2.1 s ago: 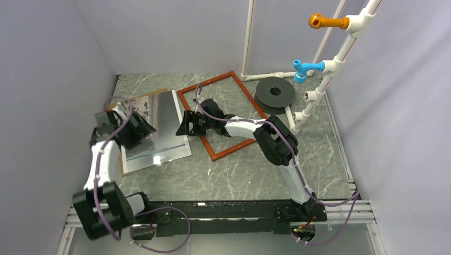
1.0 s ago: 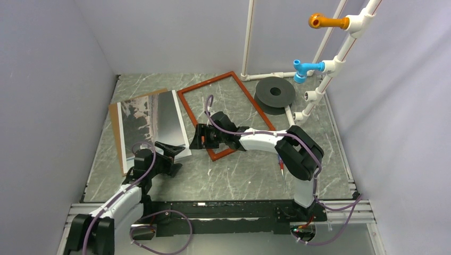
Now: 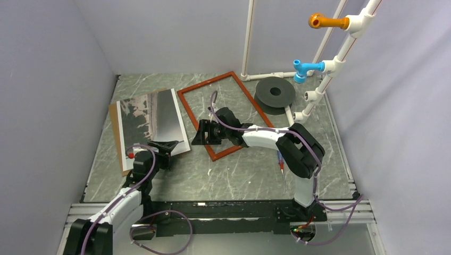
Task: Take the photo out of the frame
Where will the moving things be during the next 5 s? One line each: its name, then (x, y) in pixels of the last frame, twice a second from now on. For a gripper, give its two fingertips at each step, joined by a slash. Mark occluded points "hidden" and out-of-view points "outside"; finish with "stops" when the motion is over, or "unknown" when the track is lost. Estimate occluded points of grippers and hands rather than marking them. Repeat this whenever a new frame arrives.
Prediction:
robot's left gripper: (176, 155)/(177, 141) (175, 155)/(176, 142) (160, 139)/(170, 126) (163, 143)/(176, 135) (161, 144)/(175, 141) (166, 150)/(182, 149) (168, 147)/(185, 151) (168, 143)/(180, 148) (169, 140)/(178, 145) stops
robot's right gripper: (192, 144)/(202, 144) (193, 147)/(199, 147) (183, 140)/(192, 140) (180, 142)/(187, 143) (178, 138)/(183, 141) (175, 135)/(179, 138) (175, 135)/(179, 139) (175, 135)/(179, 139) (176, 137)/(180, 141) (185, 137)/(191, 142) (182, 143)/(187, 145)

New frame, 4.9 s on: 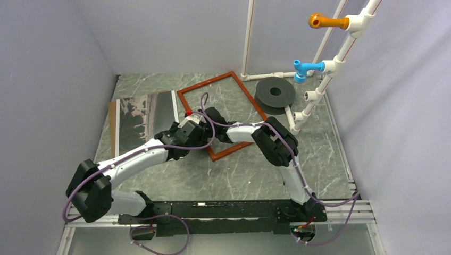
robot's left gripper: (169, 139)/(177, 143) (168, 139)/(179, 143) (160, 138)/(173, 139) (152, 142)/(167, 135) (143, 151)/(150, 136) (139, 152)/(145, 135) (138, 151)/(144, 135) (138, 151)/(144, 134) (136, 147)/(142, 131) (132, 144)/(140, 128) (132, 144)/(140, 128)
robot's right gripper: (182, 143)/(187, 145) (180, 145)/(185, 146) (180, 145)/(181, 146) (180, 146)/(180, 146) (180, 141)/(181, 141) (180, 143)/(183, 144) (177, 138)/(178, 139) (174, 132)/(175, 133) (174, 127)/(174, 127) stops

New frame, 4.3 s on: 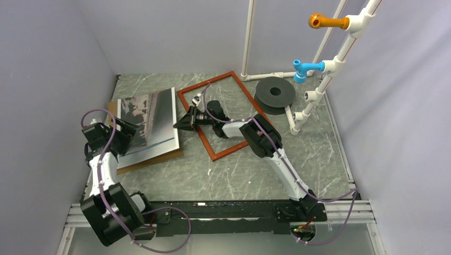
glossy photo print: (146, 126) (147, 126) (147, 126) (150, 126) (161, 124) (176, 118) (174, 116) (165, 115) (157, 114) (151, 122) (147, 130)
robot's left gripper: (131, 143)/(139, 127) (133, 145)/(141, 129) (131, 143)/(139, 127) (136, 136)/(147, 122) (132, 124)/(145, 111) (134, 124)/(147, 112) (137, 125)/(150, 113) (125, 112)/(141, 101) (114, 110)/(133, 100) (119, 116)/(138, 106) (121, 118)/(139, 107)
robot's right gripper: (174, 126)/(174, 127) (174, 124)/(174, 124) (175, 128)/(175, 128) (176, 126)/(176, 126) (179, 122)/(180, 123) (197, 111)/(197, 111) (199, 98)/(199, 98) (174, 74)/(174, 74) (160, 95)/(160, 95) (171, 129)/(171, 129) (173, 138)/(174, 138)

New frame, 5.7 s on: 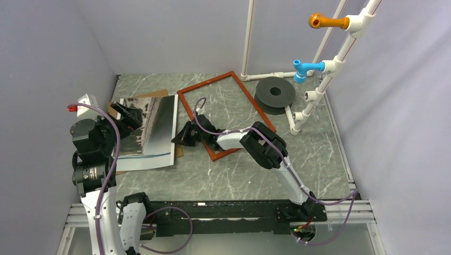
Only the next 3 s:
robot's left gripper: (122, 119)/(140, 109) (124, 121)/(142, 110) (125, 121)/(143, 111) (125, 121)/(143, 111) (125, 121)/(143, 112) (125, 122)/(143, 112) (137, 134)/(154, 125)
robot's right gripper: (172, 142)/(172, 142) (166, 141)/(170, 143) (177, 147)/(186, 146) (153, 180)/(155, 178) (161, 171)/(162, 171) (186, 151)/(187, 151) (190, 155)/(199, 151)

